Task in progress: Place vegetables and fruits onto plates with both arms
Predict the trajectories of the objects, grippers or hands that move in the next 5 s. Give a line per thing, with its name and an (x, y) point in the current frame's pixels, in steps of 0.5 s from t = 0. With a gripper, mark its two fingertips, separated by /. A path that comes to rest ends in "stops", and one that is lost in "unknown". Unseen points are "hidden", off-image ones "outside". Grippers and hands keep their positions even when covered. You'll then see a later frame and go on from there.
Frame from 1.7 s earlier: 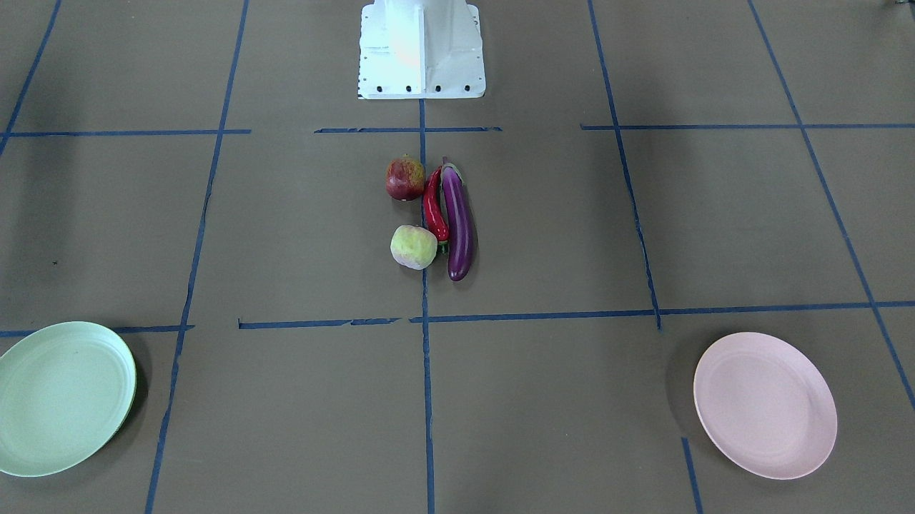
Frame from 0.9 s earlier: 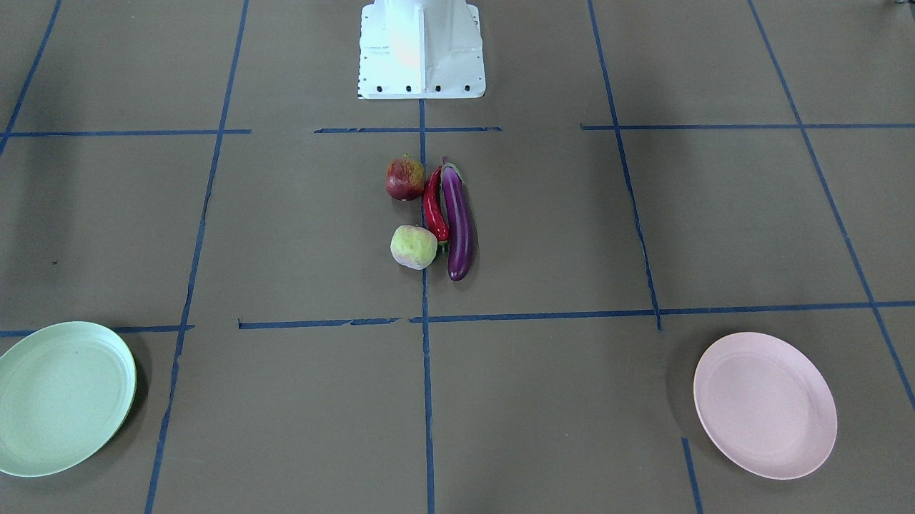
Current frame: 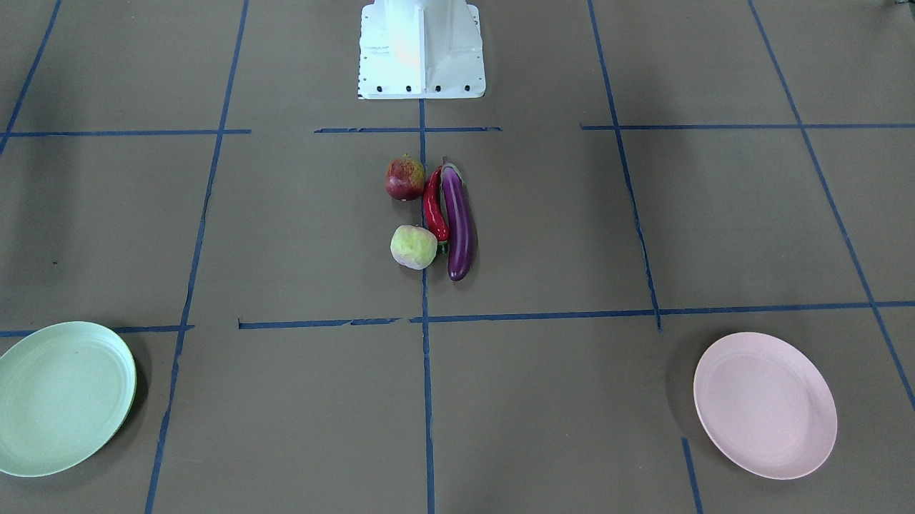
red pomegranate: (405, 178) (405, 178) (405, 178) (405, 178) (405, 178) (405, 178) (405, 178) (405, 178) (355, 193) (250, 225) (146, 256)
robot's left gripper: outside outside outside outside outside outside outside outside outside outside outside/(894, 157)
robot's right gripper: outside outside outside outside (191, 198)/(133, 202) (362, 180)/(309, 176) (415, 179)/(366, 171) (425, 186)/(378, 179) (423, 194)/(387, 188) (352, 188)/(313, 180) (186, 261)/(137, 257)

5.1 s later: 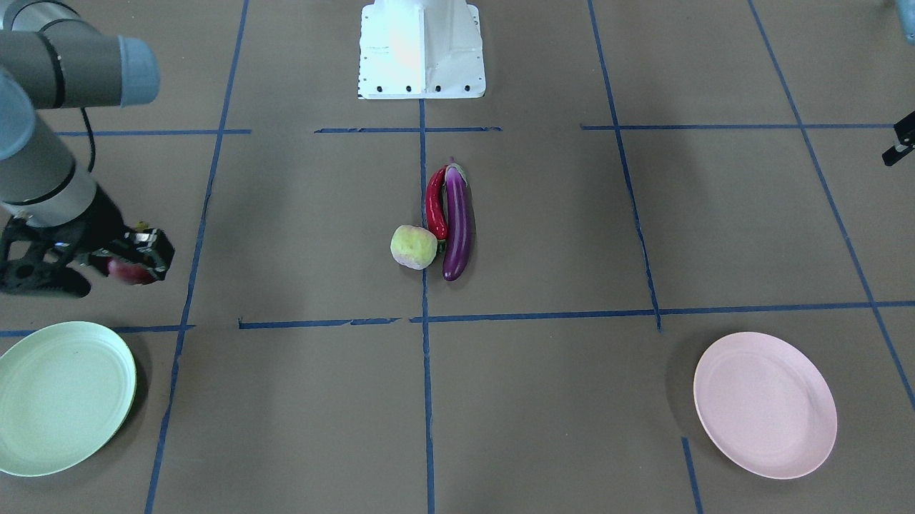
red pomegranate: (133, 260) (77, 326) (20, 392) (37, 412) (86, 410) (92, 393) (90, 377) (70, 372) (55, 369) stops
purple eggplant: (457, 221) (457, 221) (457, 221) (457, 221) (457, 221) (461, 221) (481, 234) (562, 292) (645, 344) (723, 373) (768, 398)
robot's left gripper: outside/(884, 163) (784, 214)/(732, 206) (608, 218)/(557, 214) (513, 209)/(464, 203) (495, 213)/(449, 208) (487, 220)/(448, 215) (476, 221)/(451, 218) (492, 253)/(472, 251) (669, 340)/(646, 339) (781, 388)/(762, 390) (828, 400)/(781, 408)
robot's right gripper: (164, 275)/(114, 272) (75, 368)/(23, 368) (62, 382)/outside (63, 377)/outside (65, 372)/outside (66, 371)/outside (67, 371)/outside (129, 367)/(65, 368) (300, 320)/(248, 315) (399, 270)/(350, 262) (426, 258)/(378, 248)

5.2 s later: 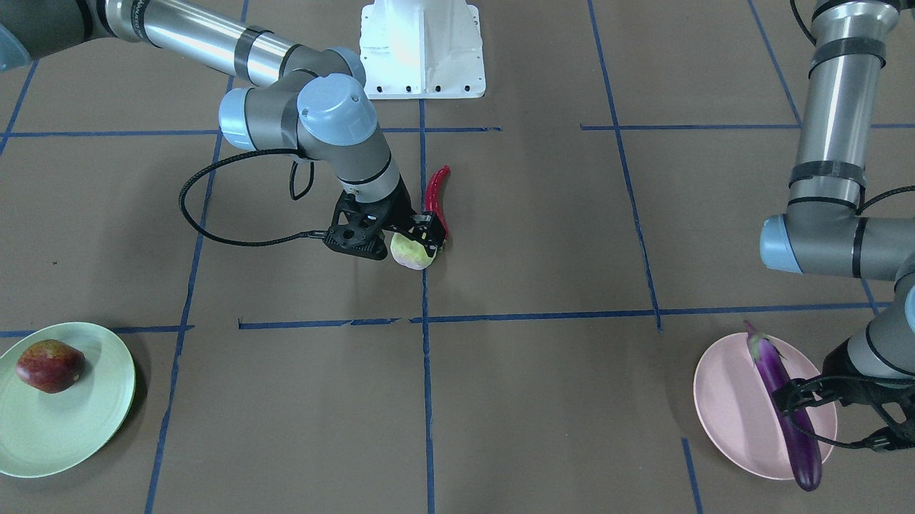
pale green peach: (413, 247) (411, 251) (409, 256) (354, 296) (235, 344) (107, 390) (9, 425) (17, 422) (25, 419) stops
red chili pepper: (435, 207) (435, 207) (435, 207) (435, 207) (436, 206) (439, 205) (444, 206) (458, 214) (473, 222) (601, 302) (720, 379)
robot's left gripper: (838, 401)/(781, 410) (831, 403)/(774, 412) (722, 367)/(671, 376) (570, 281)/(524, 288) (508, 251)/(462, 255) (473, 229)/(428, 231) (462, 223)/(418, 225) (446, 224)/(430, 225) (477, 241)/(459, 243) (641, 331)/(623, 337) (765, 417)/(748, 425)
robot's right gripper: (431, 254)/(384, 244) (433, 249)/(387, 237) (433, 258)/(391, 245) (363, 313)/(323, 300) (179, 396)/(130, 383) (50, 437)/outside (35, 432)/outside (61, 430)/outside (107, 418)/(40, 404) (170, 353)/(111, 340) (210, 310)/(157, 296)

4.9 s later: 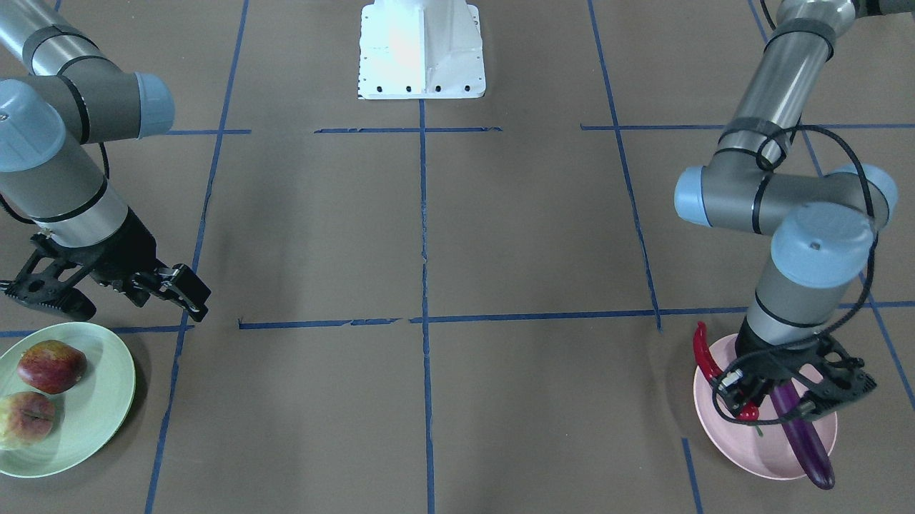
red chili pepper: (719, 377) (727, 389) (735, 402) stops
robot's left gripper: (754, 407)/(736, 415) (793, 433)/(766, 446) (824, 403)/(771, 418) (819, 307)/(762, 314) (882, 234)/(818, 229) outside/(913, 186) outside outside outside outside outside
robot's right gripper: (203, 315)/(150, 301) (225, 300)/(173, 286) (146, 291)/(93, 279) outside outside outside outside outside outside outside outside

